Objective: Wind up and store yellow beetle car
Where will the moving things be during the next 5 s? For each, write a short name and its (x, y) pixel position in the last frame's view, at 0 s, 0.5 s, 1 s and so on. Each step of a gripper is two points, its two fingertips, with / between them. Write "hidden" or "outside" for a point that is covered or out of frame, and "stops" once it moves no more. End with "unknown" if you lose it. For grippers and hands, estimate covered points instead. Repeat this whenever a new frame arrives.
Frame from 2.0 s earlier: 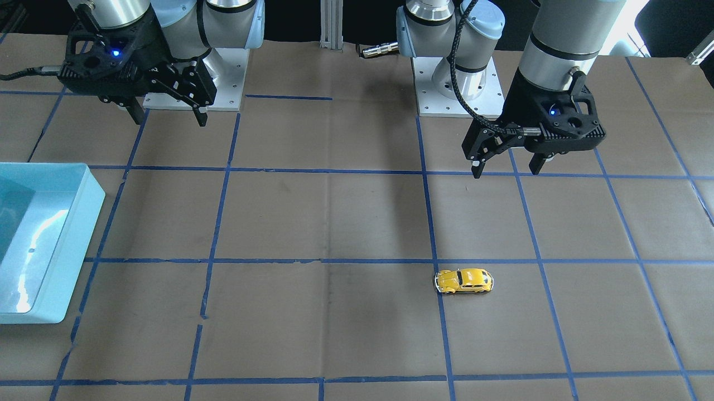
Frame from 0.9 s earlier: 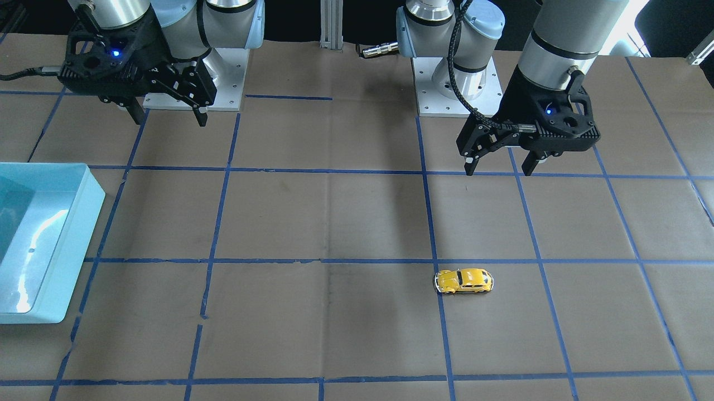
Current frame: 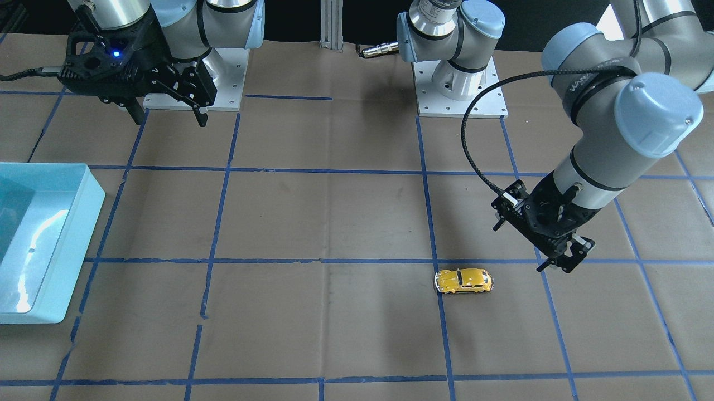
robot's left gripper: (538, 264)/(497, 228) (515, 274)/(490, 231) (511, 272)/(487, 231) (499, 286)/(479, 244) (491, 307)/(479, 265) (480, 302)/(470, 262) (470, 301)/(462, 261) (471, 298)/(463, 259) (470, 293)/(462, 257) (467, 285)/(463, 266) (469, 286)/(464, 266)
robot's right gripper: (201, 122)/(144, 121) (201, 123)/(143, 121) (200, 123)/(142, 121) (200, 123)/(142, 121) (199, 123)/(142, 121) (200, 123)/(142, 121) (199, 123)/(142, 121) (191, 123)/(132, 119) (183, 123)/(123, 117) (185, 127)/(124, 122) (191, 127)/(131, 123)

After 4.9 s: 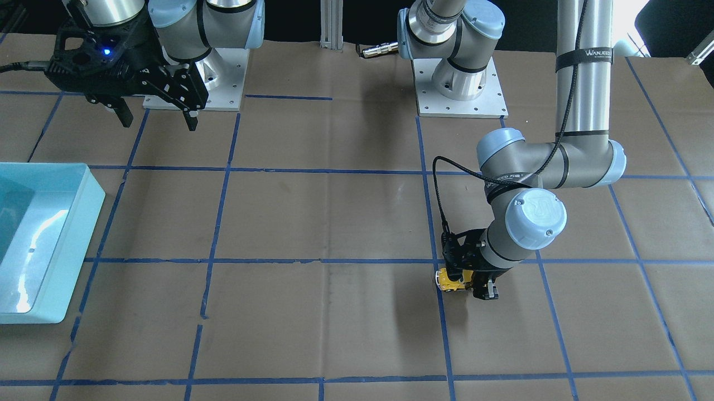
yellow beetle toy car: (465, 280) (466, 280) (466, 280) (467, 280) (471, 280) (477, 281) (484, 280) (491, 280) (500, 279) (511, 279) (517, 278)
robot's left gripper: (468, 286)/(464, 266) (468, 288)/(464, 268) (468, 289)/(465, 269) (470, 288)/(466, 268) (471, 288)/(468, 268) (482, 288)/(478, 269) (489, 289)/(485, 269) (498, 289)/(494, 269) (508, 289)/(504, 269) (518, 288)/(513, 269) (526, 287)/(522, 268)

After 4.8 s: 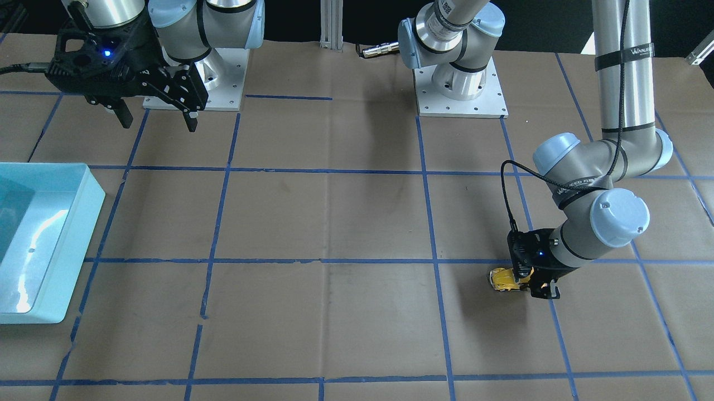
yellow beetle toy car: (518, 278) (516, 278) (506, 278) (466, 279) (360, 287) (262, 295) (164, 302) (119, 306) (107, 307) (99, 307) (99, 307)
robot's left gripper: (522, 288)/(518, 268) (529, 285)/(524, 265) (542, 293)/(530, 255) (571, 286)/(547, 248) (576, 272)/(531, 243) (511, 235)/(460, 217) (506, 188)/(455, 180) (511, 162)/(460, 159) (522, 155)/(470, 153) (516, 155)/(465, 155) (516, 149)/(465, 152)
robot's right gripper: (191, 128)/(131, 125) (191, 128)/(131, 125) (190, 127)/(130, 124) (191, 127)/(131, 124) (190, 128)/(131, 125) (190, 129)/(130, 125) (190, 129)/(130, 125) (188, 130)/(127, 126) (179, 144)/(116, 147) (157, 158)/(95, 175) (137, 178)/(88, 211)

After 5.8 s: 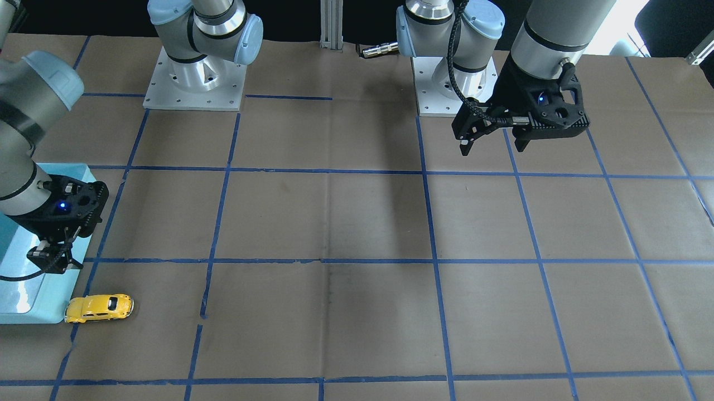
yellow beetle toy car: (99, 307) (99, 307) (99, 307) (99, 307) (99, 307) (98, 306) (97, 306) (92, 303) (76, 289) (49, 266) (7, 245)
robot's right gripper: (98, 220)/(78, 262) (90, 252)/(74, 298) (94, 268)/(81, 314) (105, 273)/(93, 317) (105, 279)/(92, 322) (109, 287)/(97, 326) (110, 294)/(102, 322) (101, 295)/(94, 319) (85, 282)/(75, 306) (61, 263)/(48, 290) outside

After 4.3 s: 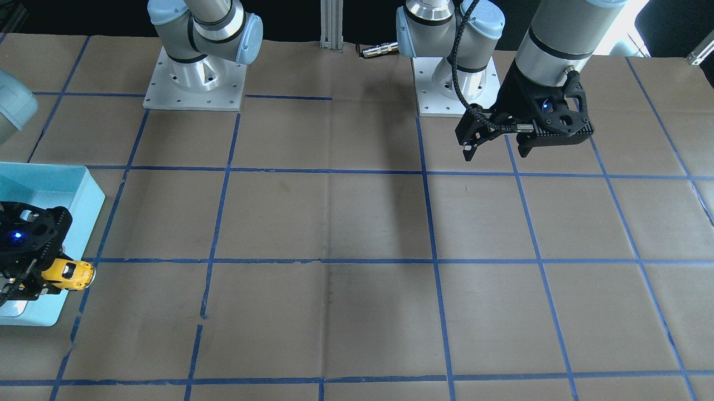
yellow beetle toy car: (61, 273) (20, 251) (1, 237) (4, 235) (11, 243) (18, 252) stops
robot's left gripper: (518, 154)/(468, 157) (518, 154)/(468, 157) (518, 153)/(468, 156) (518, 153)/(468, 156) (518, 153)/(468, 156) (518, 154)/(468, 157) (519, 154)/(468, 157) (521, 152)/(471, 156) (522, 144)/(471, 147) (523, 129)/(472, 133) (523, 132)/(472, 135)
robot's right gripper: (70, 268)/(59, 294) (16, 250)/outside outside (5, 226)/outside (20, 238)/(5, 259) (25, 240)/(9, 262) (18, 221)/outside (0, 195)/outside (27, 177)/outside (100, 166)/(40, 203) (191, 148)/(131, 174)

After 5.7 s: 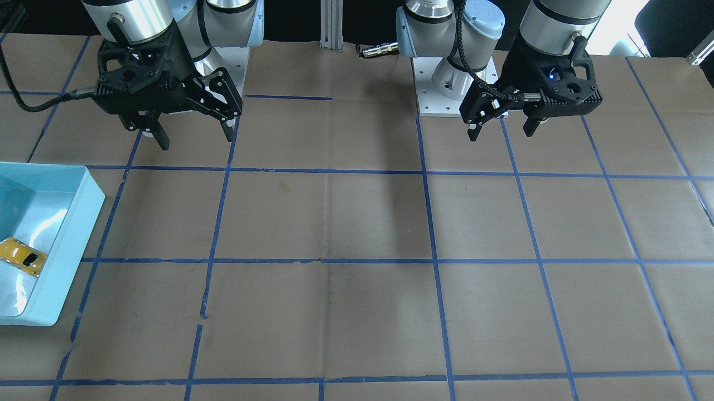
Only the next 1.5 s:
robot's right gripper: (231, 133)/(174, 139) (221, 126)/(165, 126) (212, 126)/(155, 125) (203, 128)/(146, 125)

